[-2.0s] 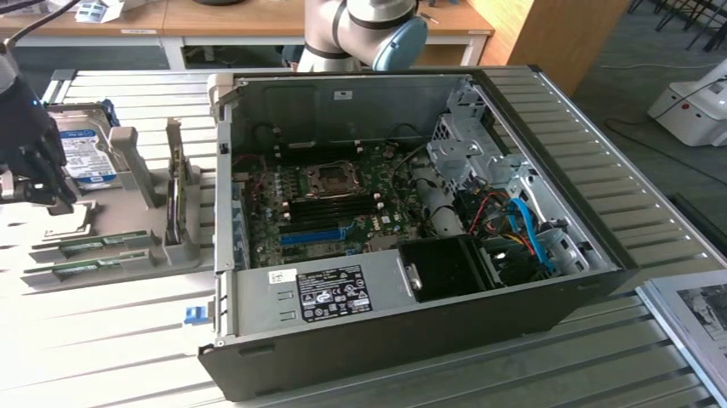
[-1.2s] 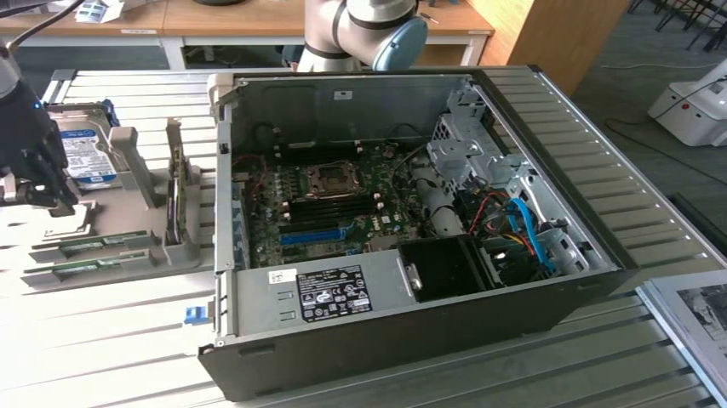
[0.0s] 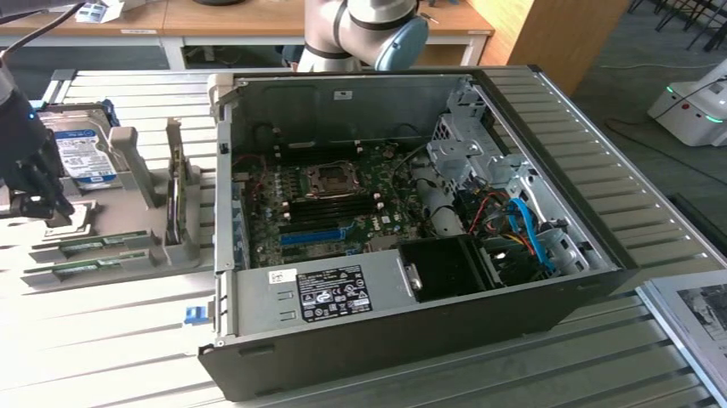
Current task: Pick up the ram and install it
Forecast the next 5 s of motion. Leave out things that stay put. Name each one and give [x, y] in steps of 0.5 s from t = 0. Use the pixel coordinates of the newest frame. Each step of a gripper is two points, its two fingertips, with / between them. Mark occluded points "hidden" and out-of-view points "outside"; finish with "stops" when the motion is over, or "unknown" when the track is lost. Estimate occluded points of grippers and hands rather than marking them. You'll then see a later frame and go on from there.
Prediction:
black robot gripper: [59, 226]/[61, 219] [58, 230]/[60, 224] [56, 235]/[59, 228] [56, 237]/[58, 231] [55, 240]/[57, 233] [54, 243]/[56, 236] [54, 246]/[56, 239] [56, 249]/[58, 242] [59, 252]/[61, 245] stops

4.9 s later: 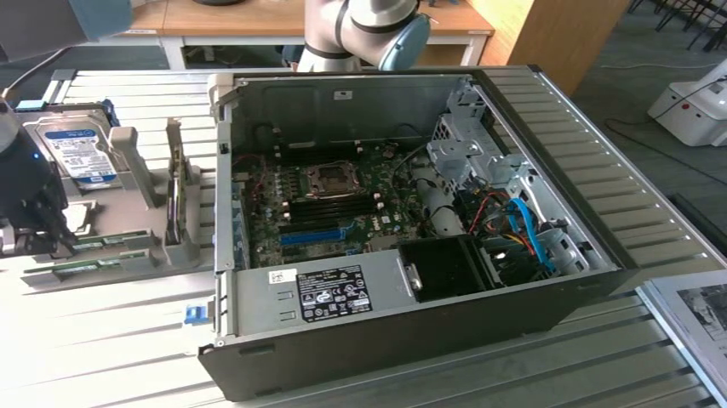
black robot gripper: [62, 256]/[65, 249] [62, 257]/[65, 251] [62, 258]/[65, 252] [62, 260]/[65, 253] [63, 261]/[65, 254] [64, 262]/[66, 255] [65, 264]/[67, 257] [66, 266]/[69, 258] [68, 268]/[70, 260] [69, 269]/[71, 262] [74, 269]/[76, 261]

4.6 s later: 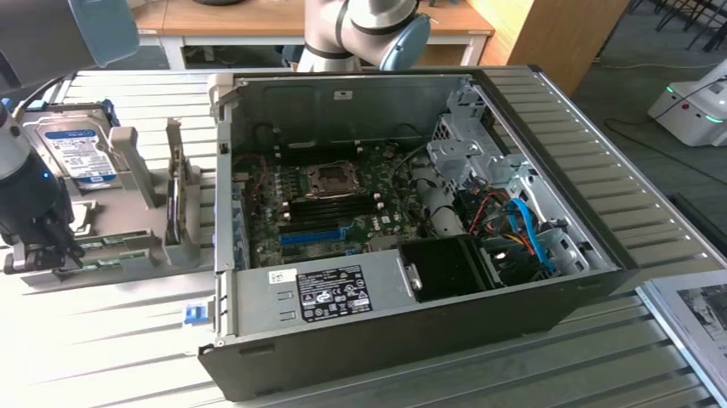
black robot gripper: [69, 270]/[72, 262] [75, 269]/[77, 261] [80, 268]/[82, 260] [85, 268]/[88, 260] [89, 267]/[91, 259] [92, 266]/[95, 258] [96, 266]/[98, 258] stops

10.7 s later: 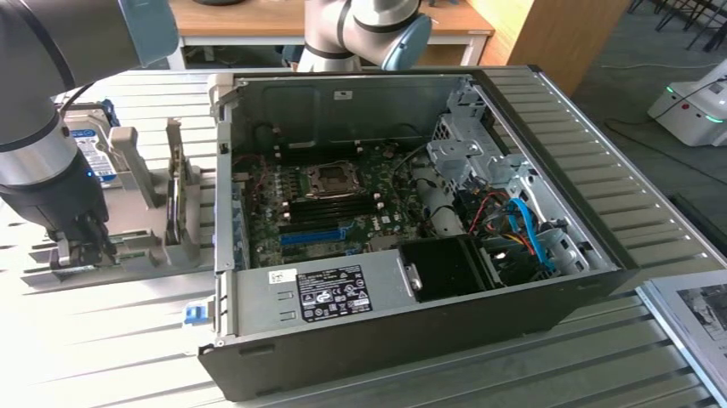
green RAM stick: [89, 265] [89, 265] [89, 265] [89, 265] [89, 265] [87, 264] [85, 262] [83, 261] [81, 259] [79, 257] [77, 255]
black robot gripper: [103, 264]/[104, 258] [103, 263]/[104, 260] [103, 263]/[104, 260] [103, 263]/[104, 260] [103, 263]/[104, 260] [102, 261]/[103, 258] [101, 259]/[102, 256] [100, 258]/[101, 254] [98, 256]/[99, 252] stops

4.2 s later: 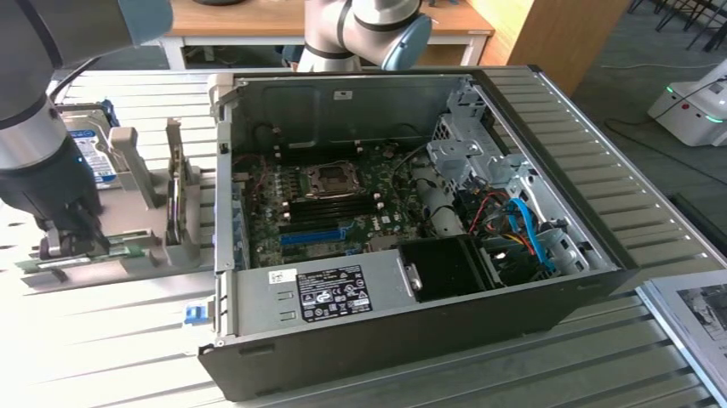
green RAM stick: [81, 258] [79, 256] [76, 254] [74, 251] [72, 249] [71, 248] [70, 246] [69, 245] stops
black robot gripper: [98, 255]/[99, 252] [96, 253]/[97, 249] [94, 250]/[95, 247] [92, 248]/[93, 244] [91, 246]/[92, 242] [90, 244]/[91, 241] [89, 243]/[90, 240] [88, 242]/[89, 238] stops

